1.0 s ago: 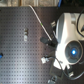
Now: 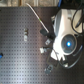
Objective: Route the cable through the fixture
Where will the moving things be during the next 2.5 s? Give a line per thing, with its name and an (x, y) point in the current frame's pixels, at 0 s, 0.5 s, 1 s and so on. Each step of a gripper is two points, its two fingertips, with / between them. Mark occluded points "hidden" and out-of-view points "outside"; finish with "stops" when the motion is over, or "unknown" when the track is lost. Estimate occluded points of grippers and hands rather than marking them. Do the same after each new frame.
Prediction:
white cable: (51, 35) (49, 35) (49, 34) (48, 33) (48, 32) (47, 31)
robot's right gripper: (56, 42)/(57, 41) (52, 40)/(53, 39) (51, 39)/(51, 39) (49, 38)/(50, 37) (48, 36)/(49, 35) (47, 35)/(48, 34)

